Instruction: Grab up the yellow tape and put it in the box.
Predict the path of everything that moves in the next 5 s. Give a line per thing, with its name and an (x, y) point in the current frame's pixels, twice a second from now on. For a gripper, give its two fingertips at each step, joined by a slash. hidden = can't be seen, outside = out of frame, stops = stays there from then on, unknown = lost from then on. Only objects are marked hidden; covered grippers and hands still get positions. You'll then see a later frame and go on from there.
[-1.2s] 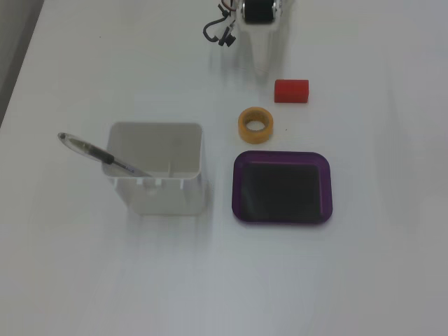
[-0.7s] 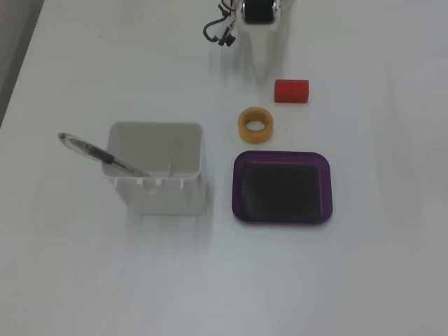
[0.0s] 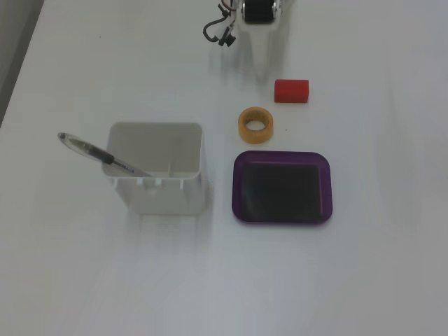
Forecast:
yellow tape roll: (255, 125) (255, 125) (255, 125) (255, 125) (255, 125) (254, 125) (263, 132) (277, 159) (253, 175) (254, 168) (258, 172)
gripper: (261, 70)/(261, 70) (245, 73)/(244, 73) (238, 68)/(238, 70) (267, 99)/(270, 109) (253, 109)/(254, 121) (252, 110)/(252, 112) (276, 118)/(276, 118) (279, 157)/(280, 157) (258, 165)/(258, 165) (257, 157)/(257, 158) (257, 153)/(257, 156)

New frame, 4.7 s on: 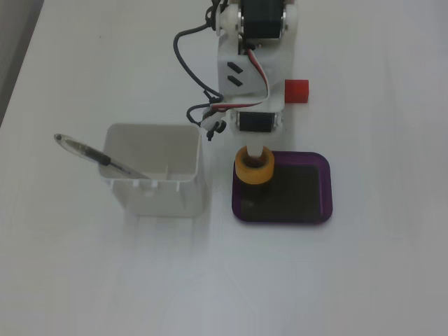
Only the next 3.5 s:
yellow tape roll: (254, 165) (261, 177) stops
gripper: (257, 155)/(257, 155) (257, 149)/(257, 160) (258, 65)/(258, 72) (257, 5)/(257, 4) (258, 64)/(257, 66) (258, 70)/(258, 70) stops

